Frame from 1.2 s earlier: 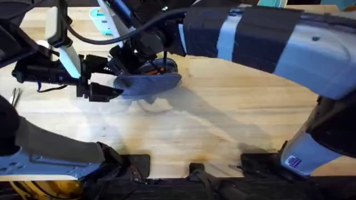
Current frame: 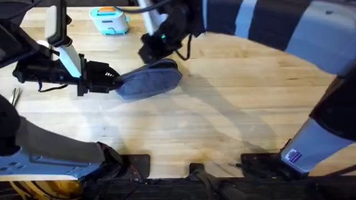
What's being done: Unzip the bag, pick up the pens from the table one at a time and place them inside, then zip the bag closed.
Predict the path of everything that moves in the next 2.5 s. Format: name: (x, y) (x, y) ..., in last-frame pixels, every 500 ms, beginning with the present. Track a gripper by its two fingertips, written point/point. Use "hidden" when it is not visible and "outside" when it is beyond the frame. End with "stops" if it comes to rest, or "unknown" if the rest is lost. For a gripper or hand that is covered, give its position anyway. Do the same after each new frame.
robot's left gripper: (123, 80)/(123, 80) (125, 77)/(125, 77) (126, 77)/(126, 77) (124, 81)/(124, 81) (122, 73)/(125, 88) (118, 65)/(123, 89)
robot's right gripper: (149, 59)/(149, 59) (182, 48)/(182, 48) (190, 66)/(190, 66) (191, 26)/(216, 26) (197, 3)/(227, 2) (205, 8)/(235, 2)

